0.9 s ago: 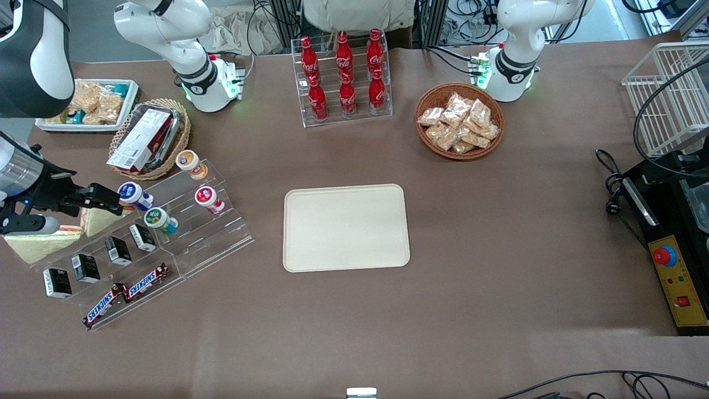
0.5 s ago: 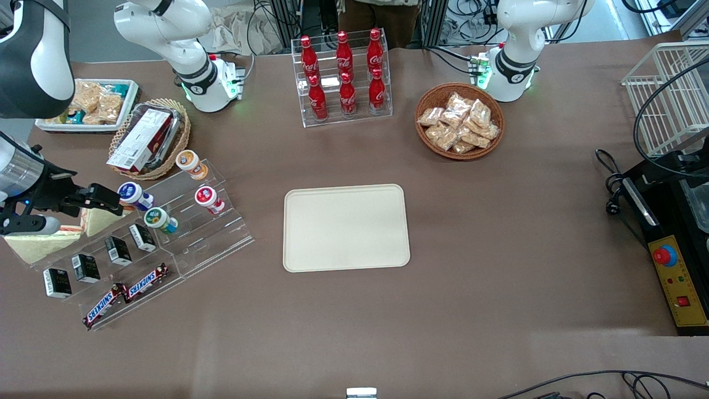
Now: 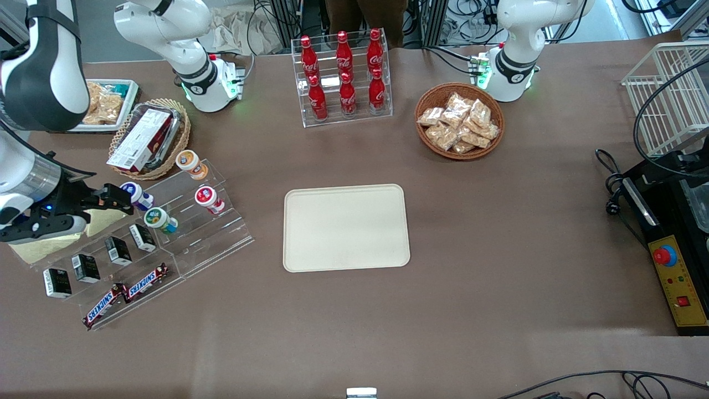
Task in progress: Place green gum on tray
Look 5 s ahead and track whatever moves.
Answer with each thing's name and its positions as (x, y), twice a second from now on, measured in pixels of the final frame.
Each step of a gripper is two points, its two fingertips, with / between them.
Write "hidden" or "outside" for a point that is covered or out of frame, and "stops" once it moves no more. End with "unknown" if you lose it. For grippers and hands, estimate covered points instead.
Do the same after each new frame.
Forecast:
green gum bottle: (161, 221) (161, 221) (161, 221) (161, 221) (161, 221) (164, 220) (161, 219) (137, 219) (197, 197) (267, 196) (306, 202)
gripper: (92, 219)/(131, 211) (104, 225)/(139, 212) (126, 225)/(157, 212) (136, 223)/(166, 211) (145, 221)/(175, 209) (153, 220)/(172, 212) (152, 219)/(170, 212) (123, 218)/(146, 210) (174, 193)/(198, 188) (255, 191)/(277, 190) (296, 197)/(314, 198)

